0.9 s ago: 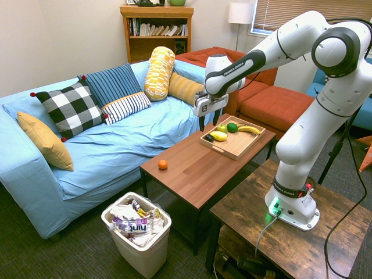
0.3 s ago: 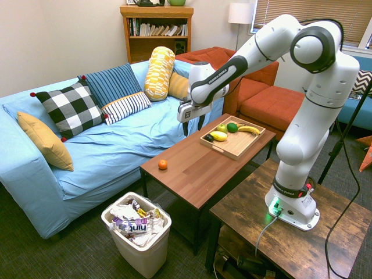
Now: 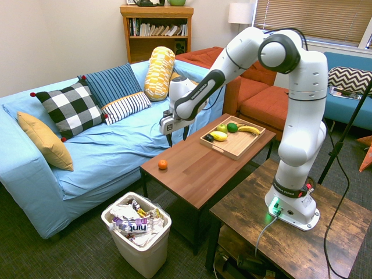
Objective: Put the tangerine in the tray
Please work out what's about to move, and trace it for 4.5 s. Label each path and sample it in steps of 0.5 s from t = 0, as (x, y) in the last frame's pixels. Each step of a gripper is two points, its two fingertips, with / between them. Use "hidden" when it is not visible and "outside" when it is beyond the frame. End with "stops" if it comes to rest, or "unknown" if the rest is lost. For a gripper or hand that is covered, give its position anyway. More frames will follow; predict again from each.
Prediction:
orange tangerine: (163, 164) (163, 164) (163, 164) (163, 164) (172, 151) (180, 138) (198, 126) (227, 125) (239, 136) (238, 140)
robot gripper: (171, 146)/(184, 140) (159, 158)/(173, 152) (155, 166)/(169, 160) (158, 169)/(171, 163) (167, 156)/(178, 150) (176, 142)/(185, 138) (194, 129)/(202, 126) (223, 128)/(231, 126) (235, 139)/(243, 138) (234, 143)/(242, 142)

